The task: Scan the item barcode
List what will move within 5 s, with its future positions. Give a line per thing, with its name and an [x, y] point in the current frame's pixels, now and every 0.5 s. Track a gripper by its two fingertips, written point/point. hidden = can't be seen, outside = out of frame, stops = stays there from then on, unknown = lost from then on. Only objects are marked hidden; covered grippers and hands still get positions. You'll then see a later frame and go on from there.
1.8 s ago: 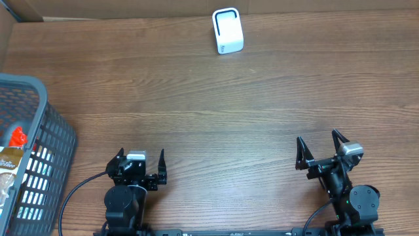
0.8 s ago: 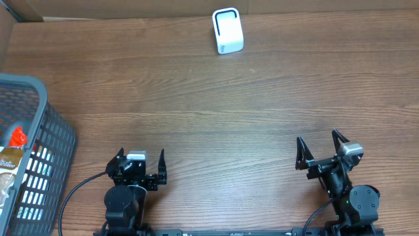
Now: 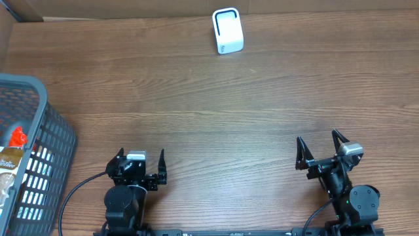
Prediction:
robot's left gripper: [125, 150]/[160, 151] [125, 150]/[160, 151] [125, 150]/[160, 151] [125, 150]/[160, 151] [125, 150]/[160, 151] [125, 150]/[160, 151] [125, 150]/[160, 151] [125, 150]/[160, 151] [131, 146]/[166, 150] [126, 126]/[164, 134] [116, 85]/[159, 97]
robot's right gripper: [299, 138]/[332, 131] [299, 138]/[332, 131] [299, 138]/[332, 131] [299, 138]/[332, 131] [299, 138]/[332, 131] [299, 138]/[332, 131] [299, 138]/[332, 131] [299, 138]/[332, 131] [299, 137]/[332, 129] [305, 131]/[340, 121] [302, 110]/[337, 103]

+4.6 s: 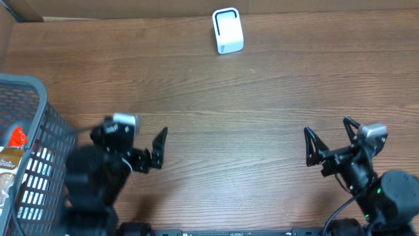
robot's left gripper: [123, 119]/[163, 128] [116, 79]/[159, 90] [7, 91]/[58, 72] outside outside/[13, 143] outside/[15, 141] outside/[30, 152] [1, 170]/[39, 159] [22, 165]/[22, 165] [2, 131]/[2, 131] outside/[24, 129]
robot's right gripper: [306, 127]/[342, 118] [297, 108]/[331, 101] [284, 105]/[313, 101] [287, 106]/[318, 104] [288, 108]/[319, 106] [286, 109]/[317, 108] [285, 109]/[316, 108] [283, 109]/[314, 109] [282, 107]/[312, 106] stops

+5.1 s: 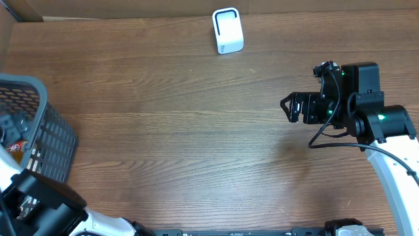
beige and brown snack pouch: [7, 176] hidden hidden hidden [7, 131] [4, 79] [132, 68] [198, 117] [199, 121] stops
robot's left gripper: outside/[22, 140] outside/[22, 168] [0, 189]/[32, 170] [10, 177]/[12, 176] outside outside [139, 55]/[141, 55] [201, 97]/[204, 97] [193, 95]/[223, 93] [142, 62]/[179, 58] [139, 63]/[176, 59]
robot's right gripper: [282, 104]/[312, 103] [282, 103]/[312, 102] [281, 102]/[311, 101] [281, 102]/[311, 101] [281, 101]/[311, 99] [281, 101]/[311, 99] [282, 104]/[312, 103] [282, 105]/[312, 104] [281, 106]/[310, 107] [251, 113]/[273, 116] [215, 126]/[233, 127]

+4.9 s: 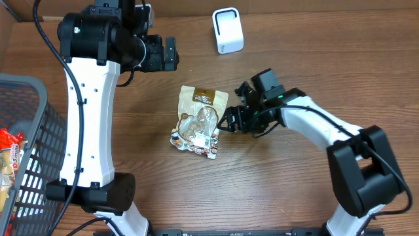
beige and brown snack pouch: [200, 122] [198, 122] [187, 119] [189, 124] [203, 123] [213, 123] [213, 123] [219, 119] [250, 118] [269, 122] [269, 122]
robot's left gripper: [139, 63]/[176, 59] [138, 63]/[176, 60] [138, 63]/[176, 59] [138, 63]/[176, 60] [138, 63]/[176, 60] [138, 63]/[176, 60] [138, 63]/[176, 60] [138, 63]/[176, 59] [138, 63]/[176, 59] [139, 54]/[176, 51] [92, 72]/[129, 63]
robot's right gripper: [218, 127]/[237, 128] [196, 128]/[214, 130] [193, 121]/[204, 123] [201, 128]/[201, 128] [216, 125]/[216, 125] [227, 125]/[227, 125] [223, 124]/[223, 124] [224, 122]/[224, 122] [272, 117]/[272, 117] [290, 106]/[309, 113] [291, 81]/[314, 85]

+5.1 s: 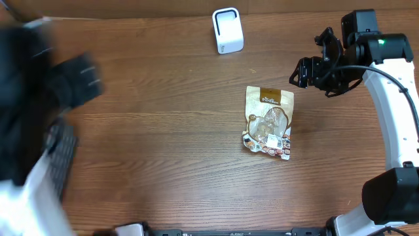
white tube with gold cap: hidden hidden hidden hidden hidden hidden hidden [12, 132] [23, 88] [110, 97] [181, 119]
robot's left gripper: [48, 91]/[89, 71] outside outside/[12, 133] [11, 164]/[42, 143] [12, 159]/[44, 143] [31, 163]/[50, 153] [37, 158]/[37, 157] outside outside [123, 64]/[123, 64] [197, 108]/[198, 108]

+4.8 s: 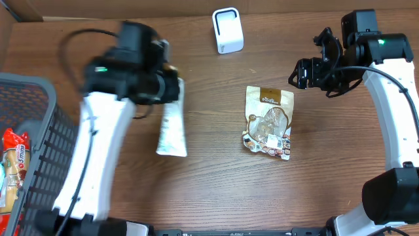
white tube with gold cap: [172, 115] [194, 126] [216, 136] [218, 130] stops
robot's left gripper: [177, 92]/[177, 92] [215, 121]/[215, 121] [218, 115]/[219, 115] [207, 102]/[223, 102] [108, 65]/[130, 57] outside/[12, 107] outside/[7, 126] outside/[8, 141] outside outside/[6, 158] [6, 179]/[40, 162]

